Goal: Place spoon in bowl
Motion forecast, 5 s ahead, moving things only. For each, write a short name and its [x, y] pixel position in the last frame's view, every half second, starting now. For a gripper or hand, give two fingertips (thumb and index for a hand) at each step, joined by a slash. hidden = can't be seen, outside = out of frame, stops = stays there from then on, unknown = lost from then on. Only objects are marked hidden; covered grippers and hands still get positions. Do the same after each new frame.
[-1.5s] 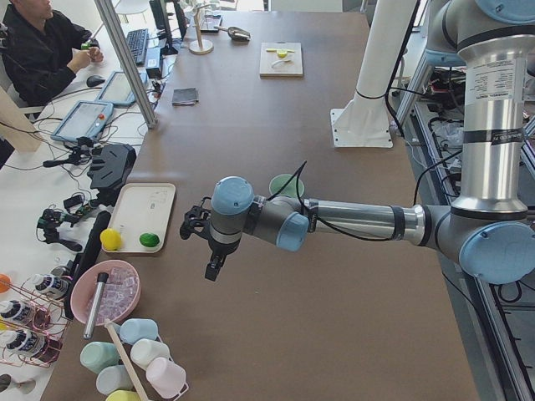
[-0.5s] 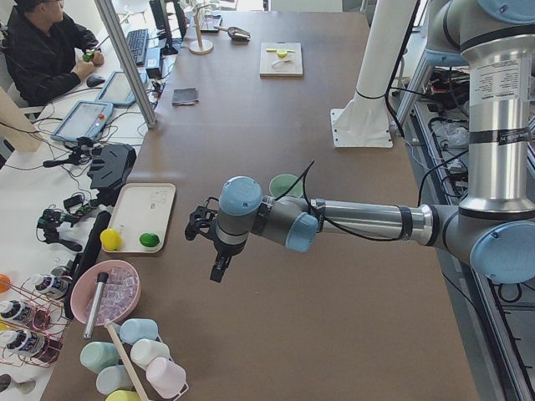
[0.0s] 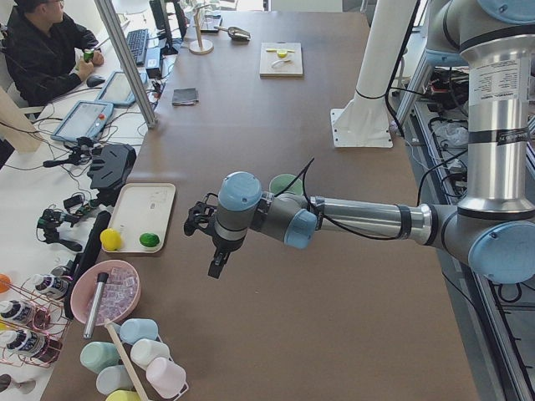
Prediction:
hand on the left: [86, 61]/[94, 65] [86, 60]/[94, 65] [85, 59]/[94, 65] [85, 59]/[94, 65] [86, 59]/[94, 65] [86, 60]/[94, 64] [84, 62]/[91, 66] [81, 65]/[87, 68] [76, 69]/[81, 72] [52, 92]/[55, 97] [41, 101]/[43, 107]
hand on the right: [94, 53]/[95, 58] [94, 53]/[95, 58] [94, 53]/[95, 58] [94, 54]/[95, 59] [94, 54]/[95, 59] [94, 54]/[95, 59] [87, 56]/[90, 60] [78, 58]/[83, 60] [70, 60]/[77, 61] outside outside
robot's left gripper: [216, 273]/[228, 246] [221, 278]/[233, 251] [234, 288]/[244, 260] [232, 284]/[242, 256] [229, 279]/[240, 252] [220, 256]/[232, 230] [233, 219]/[240, 195] [259, 207]/[265, 185] [275, 204]/[282, 183] [283, 207]/[289, 186] [284, 209]/[290, 190]

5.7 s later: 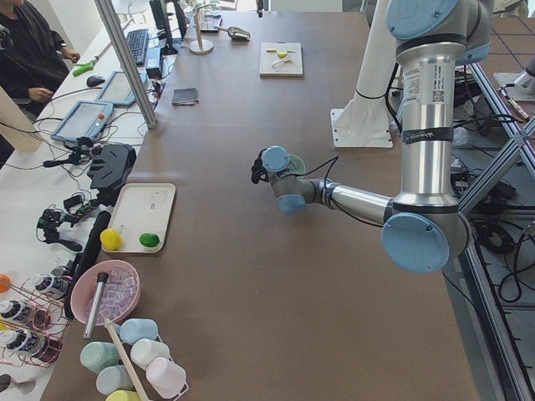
light green bowl: [289, 168] [273, 142] [256, 117] [248, 117] [245, 121] stops
hand on the left: [49, 91]/[53, 95] [74, 75]/[79, 79] [99, 60]/[106, 63] outside outside outside outside outside [100, 68]/[106, 69] stops
hand on the right: [74, 58]/[79, 58] [79, 56]/[85, 56] [85, 54]/[90, 55] [74, 46]/[74, 49] [66, 41]/[64, 43] [68, 39]/[66, 43] [69, 49]/[69, 51] [70, 58]/[72, 60] [70, 64]/[74, 66] outside outside
robot's left gripper: [285, 187]/[285, 186] [269, 144]/[269, 143] [257, 124]/[257, 123] [246, 127]/[246, 126] [246, 133]/[246, 132] [248, 134]/[248, 133] [246, 137]/[247, 124] [236, 128]/[241, 113] [229, 135]/[237, 119] stops
robot's right gripper: [261, 19]/[260, 15] [262, 25]/[261, 21] [263, 29]/[263, 24] [264, 31]/[263, 26] [263, 31]/[262, 26] [263, 31]/[262, 27] [263, 33]/[262, 28] [267, 42]/[264, 37] [273, 52]/[267, 47] [275, 61]/[269, 56] [277, 64]/[270, 59]

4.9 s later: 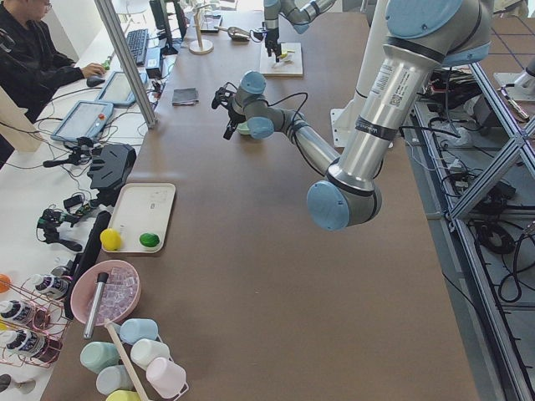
white spoon: [282, 62] [282, 62] [282, 62] [282, 62] [282, 61] [276, 57] [266, 57] [252, 71] [238, 86] [236, 97] [237, 106]
hand on the left: [100, 68]/[106, 69] [100, 68]/[105, 69] [99, 68]/[105, 70] [99, 68]/[104, 70] [94, 65]/[100, 68] [91, 64]/[98, 67] stops
robot's left gripper: [226, 138]/[234, 122] [227, 139]/[235, 123] [227, 140]/[235, 124] [227, 141]/[235, 125] [227, 141]/[235, 125] [227, 141]/[235, 125] [216, 151]/[226, 136] [205, 175]/[217, 161] [199, 189]/[211, 175] [198, 194]/[210, 180] [196, 197]/[208, 183]
robot's right gripper: [277, 64]/[270, 59] [280, 66]/[273, 60] [282, 66]/[276, 60] [281, 66]/[277, 62] [279, 65]/[278, 64] [276, 60]/[274, 59] [262, 58]/[261, 57] [243, 69]/[243, 68] [228, 85]/[229, 83] [228, 102]/[228, 101] [226, 109]/[227, 107]

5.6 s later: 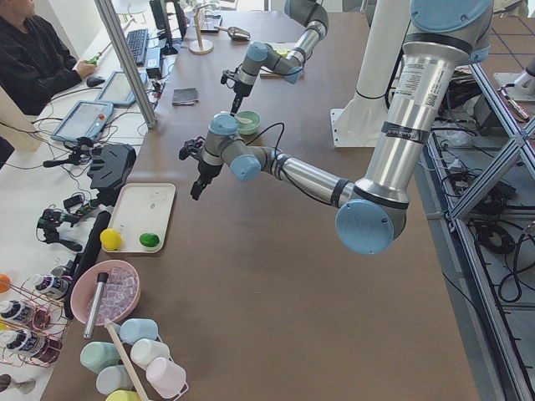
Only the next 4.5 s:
robot's left gripper: [195, 199]/[207, 184] [195, 200]/[207, 185] [194, 197]/[206, 183] [184, 200]/[196, 182] [173, 224]/[188, 203] [182, 246]/[196, 222] [190, 259]/[202, 233] [196, 273]/[207, 245] [205, 287]/[213, 257] [206, 288]/[214, 259]
robot's right gripper: [228, 118]/[229, 116] [231, 120]/[232, 119] [224, 112]/[227, 104] [219, 76]/[221, 68] [231, 39]/[232, 32] [250, 19]/[249, 13] [263, 14]/[262, 9] [264, 9]/[263, 3] stops

